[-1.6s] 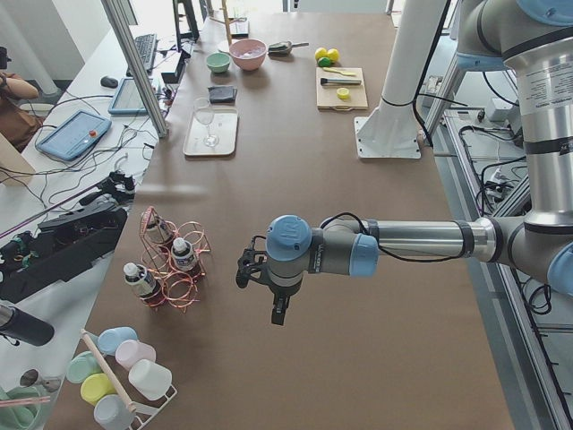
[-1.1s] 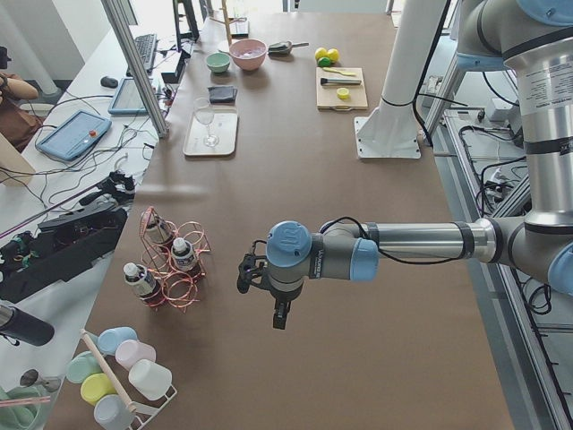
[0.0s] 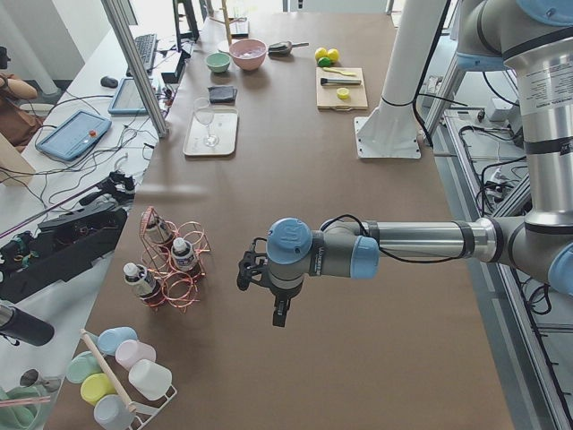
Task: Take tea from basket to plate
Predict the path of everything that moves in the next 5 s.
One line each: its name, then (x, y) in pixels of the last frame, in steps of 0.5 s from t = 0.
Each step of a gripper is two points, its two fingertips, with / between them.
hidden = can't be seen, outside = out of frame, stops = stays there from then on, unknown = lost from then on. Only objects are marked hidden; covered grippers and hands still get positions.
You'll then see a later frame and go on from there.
robot's left gripper: (281, 319)/(288, 287) (281, 319)/(288, 286) (281, 320)/(288, 287) (282, 320)/(288, 288) (281, 319)/(287, 286) (270, 306)/(266, 273) (244, 277)/(224, 251) (203, 247)/(173, 230) (174, 236)/(140, 223) (149, 232)/(113, 222) (155, 224)/(120, 217)

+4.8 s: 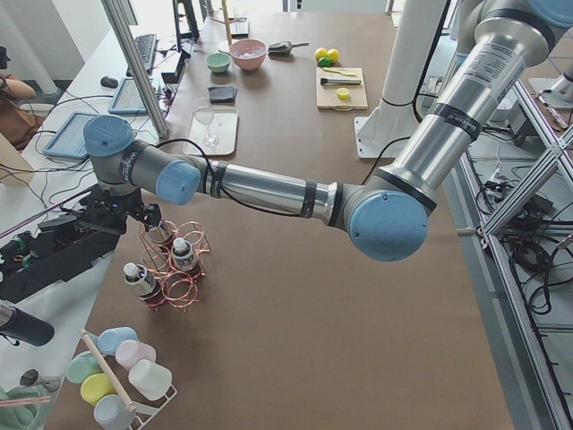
copper wire basket: (175, 262) (175, 262) (175, 262) (175, 262) (175, 262) (184, 246) (226, 214) (243, 181) (262, 157) (284, 136) (297, 123)
tea bottle with white cap: (159, 233) (159, 233) (159, 233) (159, 233) (159, 233) (169, 217) (210, 186) (229, 156) (249, 135) (271, 117) (284, 105)
tea bottle with white cap: (186, 260) (186, 260) (186, 260) (186, 260) (186, 260) (192, 239) (235, 208) (255, 177) (274, 153) (295, 131) (308, 117)
tea bottle with white cap: (145, 285) (145, 285) (145, 285) (145, 285) (145, 285) (154, 266) (201, 233) (225, 197) (248, 171) (271, 148) (286, 134)
robot's left gripper: (151, 227)/(116, 219) (160, 224)/(127, 217) (160, 227)/(132, 221) (160, 230)/(135, 225) (150, 227)/(142, 225) (158, 204)/(149, 202) (209, 163)/(201, 161) (244, 131)/(237, 131) (266, 101)/(260, 101) (287, 83)/(281, 83) (295, 77)/(290, 77)
robot's right gripper: (299, 7)/outside (298, 7)/outside (291, 9)/(290, 2) (279, 19)/(274, 12) (271, 30)/(263, 24) (271, 42)/(258, 38) (277, 46)/(260, 43) (281, 46)/(263, 44) (282, 47)/(264, 45) (287, 52)/(268, 51) (300, 56)/(281, 60)

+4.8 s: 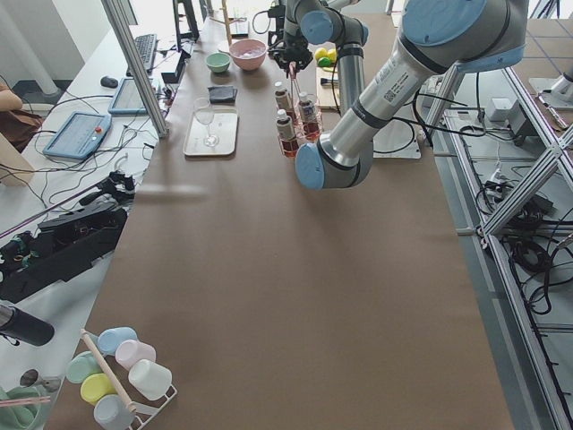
robot's right gripper: (296, 54)/(277, 56) (294, 58)/(276, 60) (279, 59)/(261, 56) (276, 60)/(258, 56) (276, 65)/(258, 61) (283, 72)/(264, 69) (288, 73)/(268, 72) (289, 76)/(269, 75) (291, 83)/(271, 83) (287, 88)/(268, 86) (281, 88)/(264, 86)

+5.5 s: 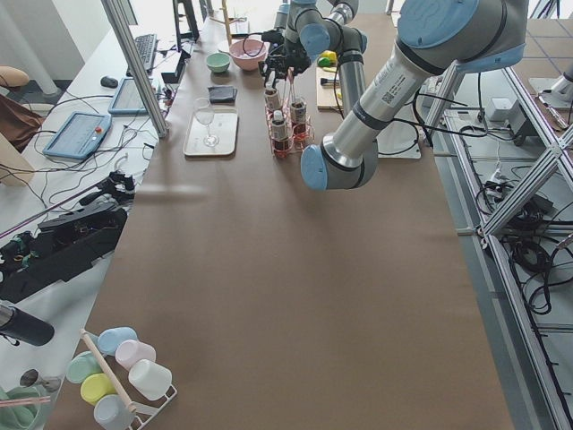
copper wire basket: (290, 125) (290, 125) (290, 125) (290, 125) (291, 125) (289, 125) (286, 125) (283, 126) (271, 139) (249, 165) (223, 193)
tea bottle with white cap: (274, 106) (272, 100) (268, 93) (251, 81) (233, 69) (221, 68) (215, 80) (209, 92) (209, 102) (213, 106) (213, 106)
tea bottle with white cap: (299, 120) (299, 120) (298, 120) (299, 120) (300, 119) (299, 119) (296, 120) (293, 121) (281, 134) (259, 161) (232, 189)
tea bottle with white cap: (279, 134) (279, 134) (279, 134) (279, 134) (279, 134) (277, 134) (273, 136) (269, 137) (256, 151) (232, 180) (201, 210)
robot's left gripper: (291, 81)/(285, 81) (291, 81)/(286, 81) (292, 82)/(286, 81) (292, 81)/(287, 81) (292, 81)/(287, 81) (292, 81)/(287, 81) (292, 80)/(286, 80) (285, 79)/(279, 78) (270, 95)/(264, 94) (238, 126)/(231, 125) (203, 157)/(196, 156)
robot's right gripper: (273, 87)/(265, 86) (273, 87)/(265, 86) (269, 73)/(262, 72) (261, 49)/(254, 48) (241, 36)/(234, 34) (209, 47)/(204, 44) (205, 70)/(200, 66) (202, 74)/(197, 70) (208, 83)/(203, 79) (212, 87)/(208, 83) (216, 88)/(208, 81)

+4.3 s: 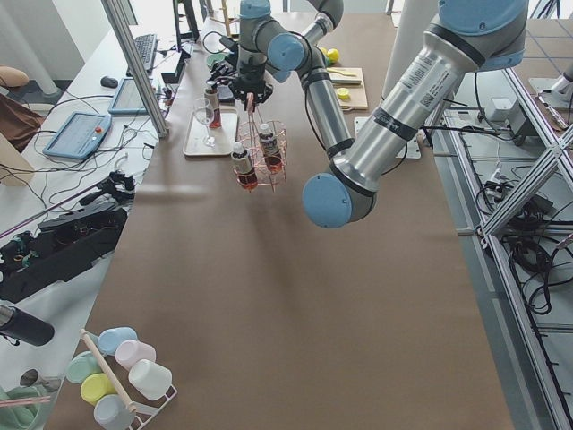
copper wire basket: (261, 153) (234, 181) (210, 207) (199, 222) (189, 238) (183, 246) stops
tea bottle with white cap: (270, 149) (244, 177) (219, 203) (209, 219) (198, 234) (192, 242) stops
tea bottle with white cap: (244, 167) (214, 197) (187, 226) (175, 242) (163, 258) (156, 267) (156, 266) stops
robot's left gripper: (253, 111)/(247, 110) (216, 146)/(209, 145) (192, 172)/(185, 171) (180, 188)/(172, 187) (168, 204)/(161, 203) (163, 215)/(155, 214) (163, 214)/(155, 213) (163, 211)/(154, 209) (173, 208)/(144, 204) (175, 206)/(143, 200) (191, 199)/(160, 190)
robot's right gripper: (211, 86)/(207, 82) (214, 87)/(209, 84) (219, 87)/(207, 77) (219, 76)/(206, 67) (221, 68)/(207, 60) (226, 55)/(215, 48) (250, 44)/(244, 37) (271, 29)/(270, 23) (282, 23)/(284, 16) (287, 21)/(291, 14) (283, 19)/(287, 12)

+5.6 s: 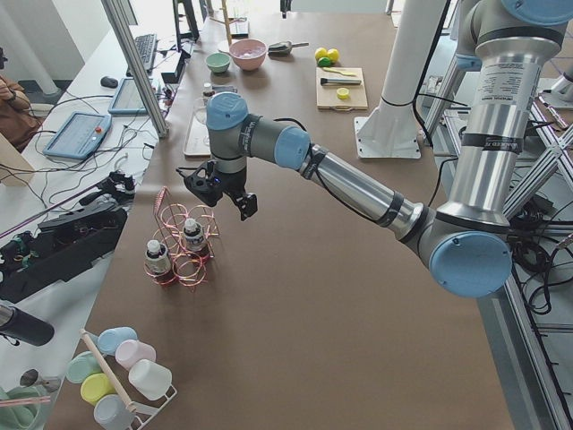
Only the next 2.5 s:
robot's left gripper: (242, 218)/(219, 200) (259, 251)/(245, 226) (274, 282)/(267, 253) (282, 297)/(280, 266) (287, 308)/(287, 276) (285, 305)/(286, 273)

